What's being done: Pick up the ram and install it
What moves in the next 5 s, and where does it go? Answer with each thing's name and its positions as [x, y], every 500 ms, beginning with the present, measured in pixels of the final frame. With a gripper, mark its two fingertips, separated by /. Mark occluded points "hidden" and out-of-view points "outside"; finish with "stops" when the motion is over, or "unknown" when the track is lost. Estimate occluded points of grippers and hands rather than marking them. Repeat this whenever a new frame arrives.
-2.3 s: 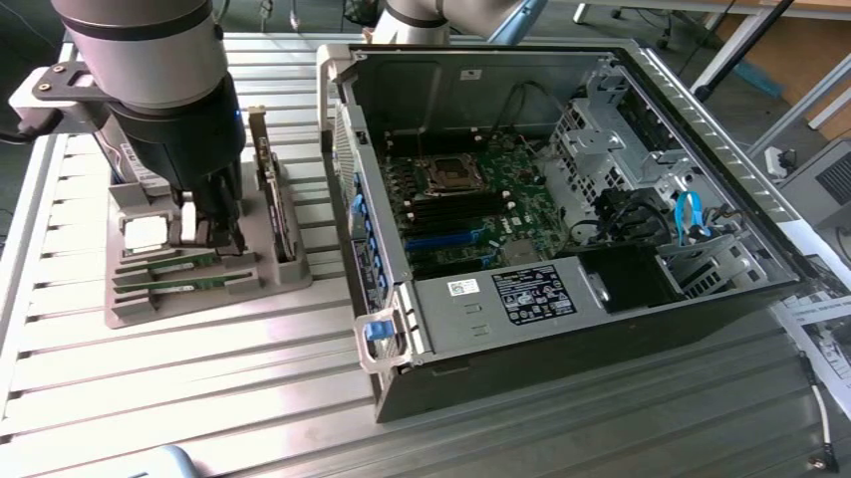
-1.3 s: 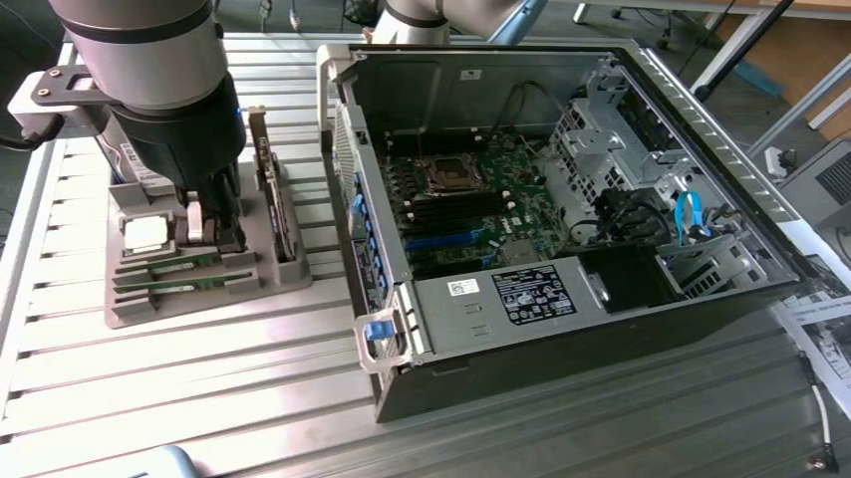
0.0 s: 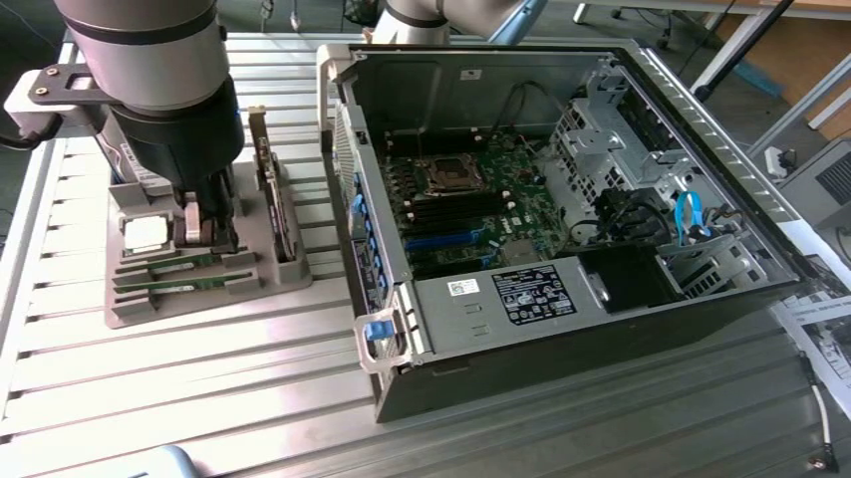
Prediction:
black robot gripper: [233, 250]/[233, 239] [232, 242]/[231, 231] [231, 238]/[230, 224] [231, 240]/[229, 221] [231, 241]/[228, 218] [231, 245]/[226, 215] [230, 246]/[225, 214] [226, 247]/[221, 215] stops

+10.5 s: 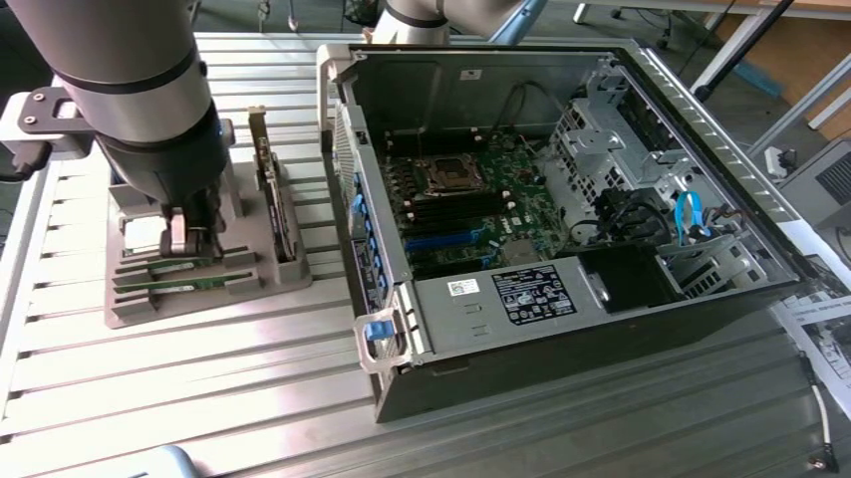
black robot gripper: [217, 259]/[214, 227] [214, 260]/[212, 228] [212, 261]/[210, 230] [210, 262]/[208, 231] [207, 263]/[206, 232] [206, 265]/[205, 234] [205, 267]/[204, 236] [203, 269]/[202, 239] [200, 272]/[199, 241] [198, 275]/[197, 244] [195, 278]/[195, 247]

